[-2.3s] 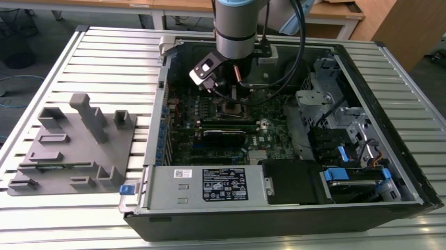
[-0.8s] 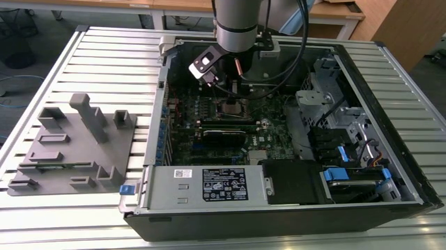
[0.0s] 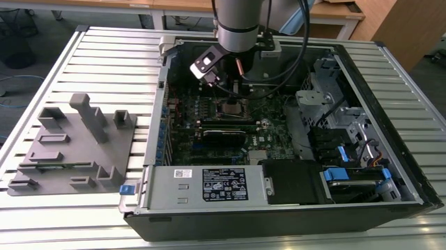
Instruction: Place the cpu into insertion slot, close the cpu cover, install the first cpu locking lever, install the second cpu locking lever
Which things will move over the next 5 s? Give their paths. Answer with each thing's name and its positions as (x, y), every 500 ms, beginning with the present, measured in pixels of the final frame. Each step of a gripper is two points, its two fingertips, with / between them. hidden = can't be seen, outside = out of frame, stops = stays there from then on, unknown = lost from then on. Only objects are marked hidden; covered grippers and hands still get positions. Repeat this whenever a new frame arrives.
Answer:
gripper: (233, 109)/(233, 109) (234, 109)/(234, 109) (234, 109)/(234, 109) (234, 108)/(234, 108) (234, 106)/(234, 105) (235, 103)/(235, 102) (235, 100)/(235, 100) stops

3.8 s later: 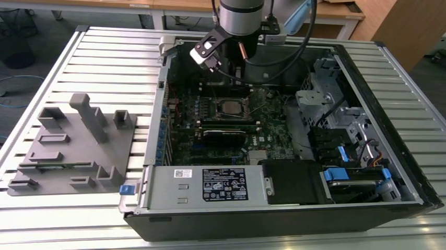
gripper: (235, 100)/(235, 100) (235, 99)/(235, 99) (235, 98)/(235, 98) (235, 98)/(235, 98) (235, 98)/(235, 98) (236, 96)/(235, 96) (236, 94)/(236, 94) (239, 94)/(239, 94) (246, 94)/(246, 94) (253, 94)/(253, 94) (262, 94)/(262, 94)

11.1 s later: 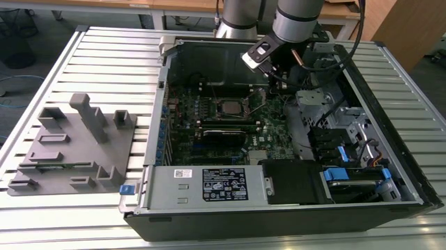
metal CPU socket cover: (256, 102) (253, 101) (249, 99) (245, 99) (238, 103) (231, 108) stops
gripper: (271, 102)/(271, 102) (266, 102)/(266, 102) (259, 102)/(259, 102) (252, 102)/(252, 102) (249, 102)/(249, 102) (248, 103)/(248, 102) (248, 103)/(248, 102) (245, 103)/(245, 103) (241, 104)/(241, 104) (237, 105)/(237, 105) (233, 106)/(233, 106)

